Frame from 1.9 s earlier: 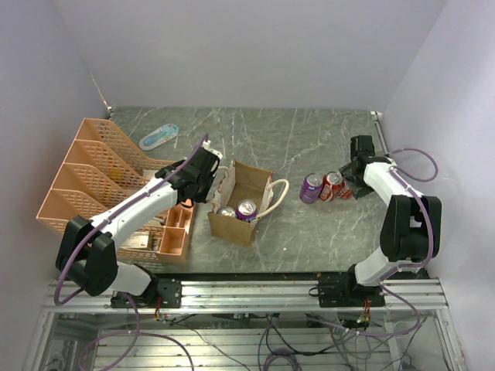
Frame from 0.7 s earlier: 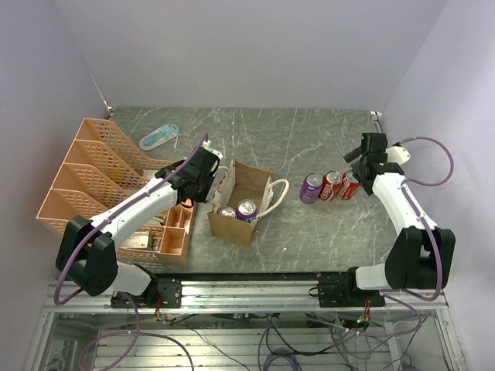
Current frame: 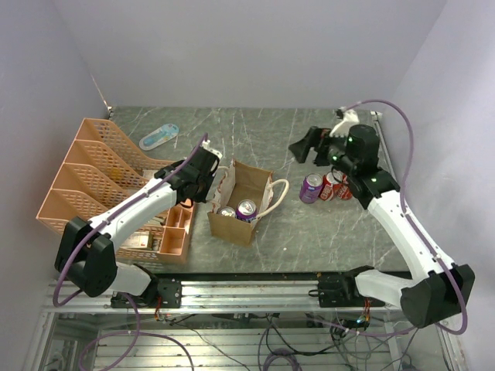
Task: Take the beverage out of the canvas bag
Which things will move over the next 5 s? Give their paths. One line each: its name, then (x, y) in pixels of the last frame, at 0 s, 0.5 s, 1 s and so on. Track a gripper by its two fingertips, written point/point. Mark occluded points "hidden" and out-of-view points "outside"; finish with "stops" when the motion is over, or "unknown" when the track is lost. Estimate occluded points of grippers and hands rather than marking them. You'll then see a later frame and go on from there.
robot's right gripper: (290, 147)/(314, 147) (242, 188)/(259, 170) (231, 215)/(244, 194) (227, 222)/(241, 200) (217, 221)/(231, 198) (219, 220)/(233, 197) (226, 216)/(241, 192) (234, 218)/(249, 194) (235, 221)/(251, 197) (237, 224)/(252, 201) (243, 228)/(257, 206)

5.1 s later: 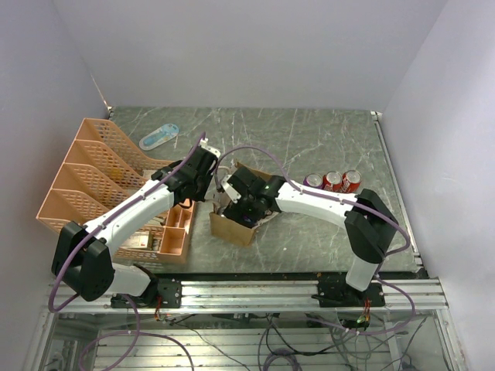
purple soda can: (247, 214) hidden (247, 192) (254, 177) (302, 159) (350, 145) hidden (375, 186) (370, 186) stops
robot's right gripper: (244, 227)/(257, 207) (245, 219)/(256, 204) (245, 199)/(260, 186) (249, 185)/(265, 174) (291, 170)/(311, 167) (357, 150)/(376, 161) (374, 169)/(387, 182) (373, 182)/(383, 198) (366, 182)/(375, 198) stops

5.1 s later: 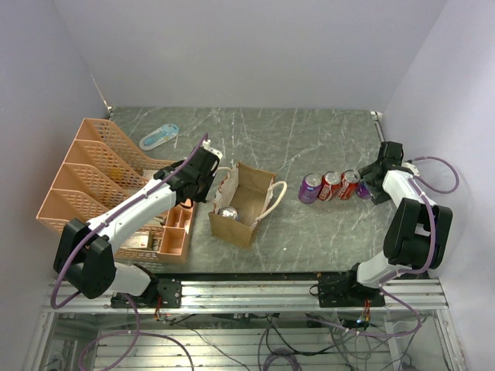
robot's right gripper: (363, 179)/(373, 198) (365, 172)/(378, 196) (353, 151)/(372, 172) (261, 161)/(284, 154) (239, 202)/(256, 181) (236, 223)/(249, 199) (227, 229)/(238, 204) (222, 227)/(234, 204) (222, 225)/(230, 208) (224, 225)/(232, 208) (227, 218)/(237, 202)

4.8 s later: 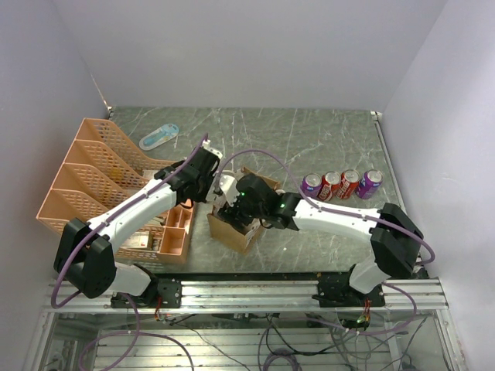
purple soda can: hidden (234, 213) (241, 200) (257, 180) (274, 164) hidden hidden hidden hidden hidden (385, 183)
robot's right gripper: (227, 222)/(236, 205) (230, 213)/(241, 197) (237, 197)/(251, 184) (243, 179)/(260, 167) (276, 158)/(298, 152) (355, 141)/(375, 149) (401, 150)/(415, 165) (403, 168)/(411, 185) (394, 173)/(402, 188) (390, 174)/(398, 189) (388, 173)/(397, 188)

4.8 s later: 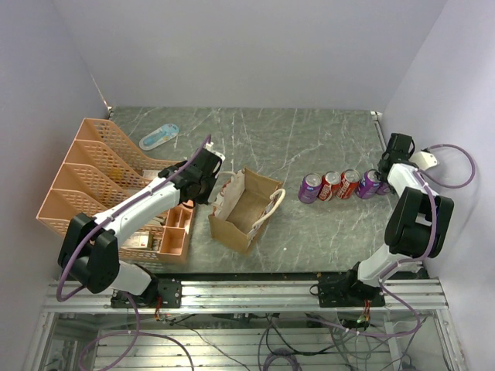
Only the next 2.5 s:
robot's left gripper: (202, 197)/(202, 197) (201, 197)/(202, 197) (195, 194)/(207, 200) (190, 190)/(213, 201) (187, 176)/(212, 186) (161, 149)/(191, 158)
robot's right gripper: (389, 173)/(397, 188) (386, 173)/(395, 188) (384, 171)/(397, 189) (382, 160)/(399, 181) (330, 144)/(358, 155) (342, 157)/(372, 155)

